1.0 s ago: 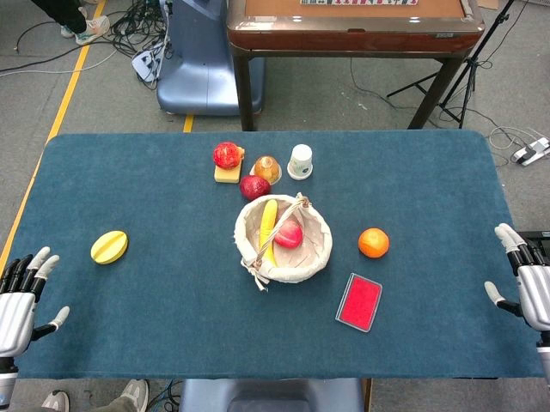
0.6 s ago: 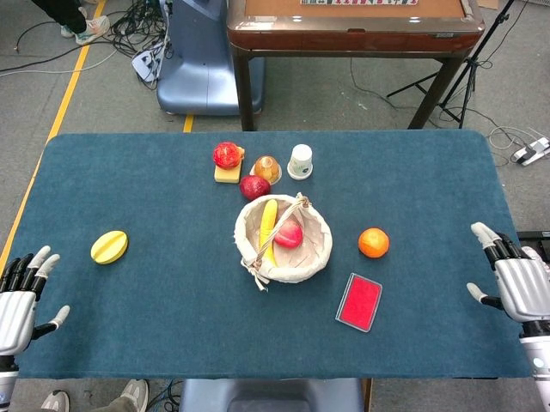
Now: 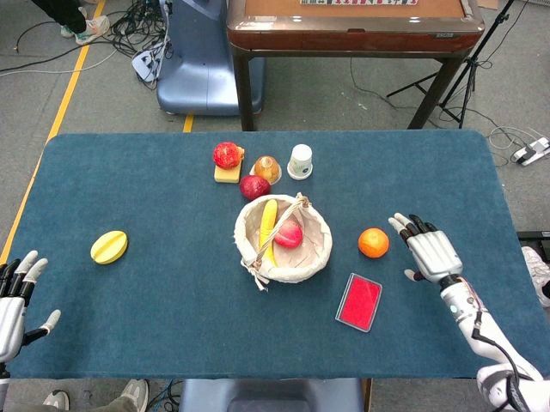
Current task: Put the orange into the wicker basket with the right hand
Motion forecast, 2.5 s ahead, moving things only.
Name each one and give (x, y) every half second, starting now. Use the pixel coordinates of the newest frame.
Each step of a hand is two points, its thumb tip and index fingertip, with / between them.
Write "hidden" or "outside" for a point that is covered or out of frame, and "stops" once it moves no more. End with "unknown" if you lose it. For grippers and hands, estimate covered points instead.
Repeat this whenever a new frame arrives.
orange: (374, 243) (374, 243) (370, 238) (350, 229) (313, 242) (294, 257)
right hand: (407, 272)/(390, 220) (383, 259)/(367, 215) (378, 251)/(364, 219) (361, 247)/(345, 208) (350, 249)/(331, 206) (366, 245)/(347, 203)

